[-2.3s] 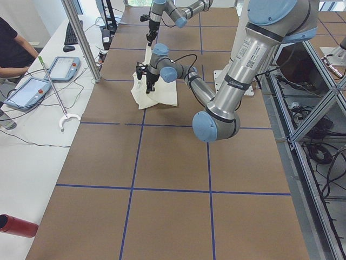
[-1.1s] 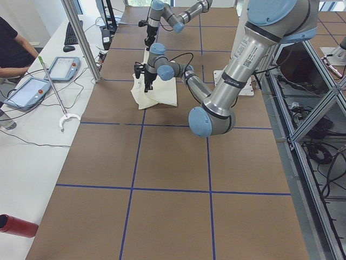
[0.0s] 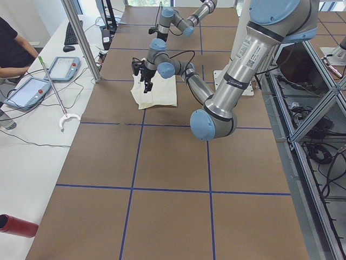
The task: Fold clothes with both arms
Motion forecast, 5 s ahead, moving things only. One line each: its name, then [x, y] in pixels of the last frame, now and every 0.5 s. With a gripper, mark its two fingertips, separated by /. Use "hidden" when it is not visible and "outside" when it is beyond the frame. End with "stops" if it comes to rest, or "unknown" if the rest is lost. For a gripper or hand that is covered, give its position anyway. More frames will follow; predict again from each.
cream cloth garment: [155, 88] [155, 88] [155, 88] [155, 88] [155, 87] [157, 86] [172, 79] [187, 72] stops
robot's left gripper: [145, 93]/[142, 83] [147, 91]/[144, 80] [148, 89]/[145, 79] [148, 89]/[145, 79] [148, 89]/[145, 78] [148, 88]/[145, 77] [149, 87]/[145, 76] [151, 87]/[148, 76] [163, 85]/[159, 75] [186, 86]/[181, 78] [195, 92]/[189, 85]
robot's right gripper: [156, 57]/[161, 54] [165, 60]/[169, 57] [168, 62]/[171, 59] [169, 63]/[171, 60] [170, 63]/[171, 62] [174, 60]/[174, 60] [195, 54]/[195, 54] [218, 56]/[218, 56] [215, 53]/[215, 52] [198, 43]/[201, 42] [195, 43]/[198, 42]

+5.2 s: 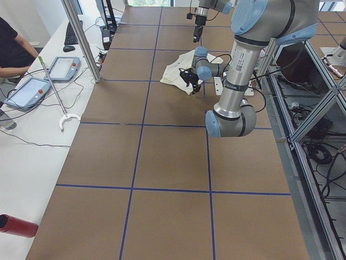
cream cloth garment: [190, 71] [189, 71] [189, 71] [183, 74] [175, 78] [170, 80] [164, 82] stops
robot's left gripper: [193, 94]/[188, 87] [191, 95]/[187, 90] [188, 92]/[188, 92] [172, 93]/[172, 93] [147, 92]/[147, 91] [131, 91]/[131, 91] [127, 92]/[127, 89] [135, 90]/[134, 79] [151, 82]/[151, 70] [160, 79]/[160, 67] [162, 79]/[162, 67]
robot's right gripper: [195, 43]/[197, 42] [194, 43]/[197, 42] [194, 43]/[197, 43] [194, 44]/[197, 43] [194, 44]/[197, 43] [192, 45]/[195, 44] [191, 48]/[194, 47] [187, 54]/[189, 51] [184, 66]/[185, 59] [186, 74]/[186, 66] [190, 75]/[188, 67]

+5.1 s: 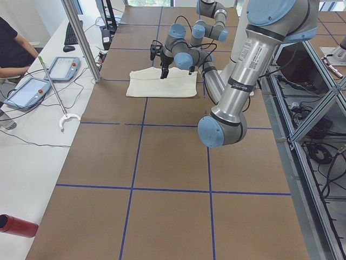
robot's right gripper: [190, 75]/[188, 67] [195, 75]/[191, 69] [197, 74]/[193, 69] [197, 74]/[195, 70] [196, 73]/[195, 72] [196, 72]/[195, 72] [193, 69]/[193, 69] [194, 64]/[194, 64] [193, 61]/[192, 60] [182, 63]/[180, 57] [171, 67]/[168, 59]

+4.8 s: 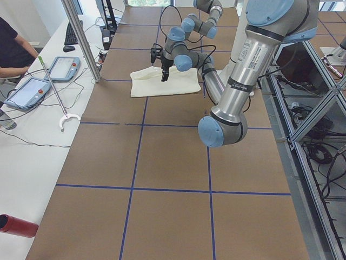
robot's right gripper: [174, 65]/[171, 57] [174, 70]/[171, 62] [180, 70]/[177, 62] [184, 71]/[180, 63] [185, 71]/[181, 63] [183, 70]/[180, 61] [182, 68]/[179, 60] [180, 67]/[177, 59] [175, 59]/[172, 50] [170, 58]/[167, 49] [162, 67]/[159, 59]

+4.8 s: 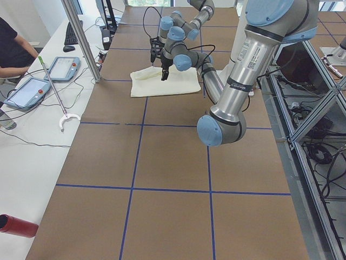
robot's left gripper: [163, 80]/[163, 69] [163, 81]/[163, 69] [163, 81]/[163, 69] [163, 81]/[163, 69] [163, 81]/[163, 69] [162, 81]/[163, 69] [162, 81]/[163, 69] [162, 80]/[163, 69] [162, 81]/[163, 69] [159, 86]/[161, 74] [158, 90]/[160, 79]
robot's right gripper: [164, 64]/[161, 56] [161, 69]/[158, 61] [163, 72]/[160, 64] [164, 73]/[161, 64] [163, 72]/[160, 63] [162, 70]/[159, 61] [159, 63]/[157, 55] [155, 59]/[152, 51] [147, 64]/[144, 56] [143, 72]/[141, 64] [144, 78]/[142, 72]

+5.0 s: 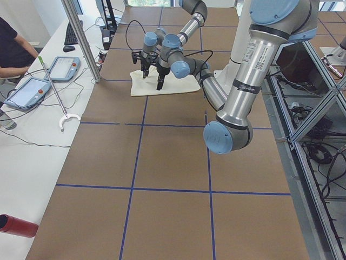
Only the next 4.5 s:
robot's left gripper: [158, 90]/[160, 79] [158, 90]/[160, 79] [158, 91]/[160, 79] [158, 91]/[160, 80] [158, 91]/[160, 79] [159, 90]/[160, 79] [159, 89]/[160, 78] [159, 88]/[160, 76] [160, 84]/[161, 73] [176, 82]/[173, 70]
robot's right gripper: [144, 78]/[142, 71] [142, 78]/[142, 76] [142, 78]/[141, 76] [142, 80]/[141, 75] [142, 79]/[141, 76] [141, 77]/[141, 77] [136, 66]/[136, 66] [134, 58]/[134, 57] [135, 60]/[132, 55] [140, 60]/[138, 53]

